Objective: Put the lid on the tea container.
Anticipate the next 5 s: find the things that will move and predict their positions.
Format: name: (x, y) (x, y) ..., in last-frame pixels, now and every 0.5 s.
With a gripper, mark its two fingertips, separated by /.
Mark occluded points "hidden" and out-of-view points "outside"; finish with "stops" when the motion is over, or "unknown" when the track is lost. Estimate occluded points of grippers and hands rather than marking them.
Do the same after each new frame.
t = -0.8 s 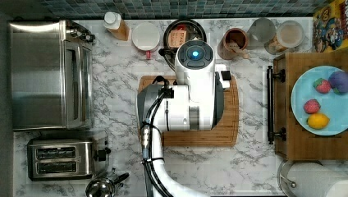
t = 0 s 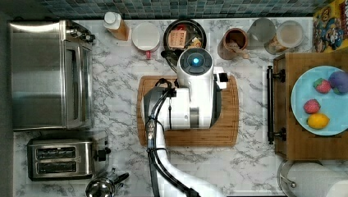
round wooden lid: hidden (194, 99) (193, 87) (192, 73) (190, 57) (185, 41) hidden hidden hidden hidden hidden
gripper: (199, 99)/(189, 92) (196, 98)/(187, 91) (197, 96)/(188, 89) (199, 79)/(189, 71) (198, 51)/(187, 43) (195, 31)/(183, 23) (192, 36)/(182, 30) (191, 36)/(181, 30) (192, 37)/(182, 31) (198, 41)/(179, 30) (197, 39)/(175, 27)

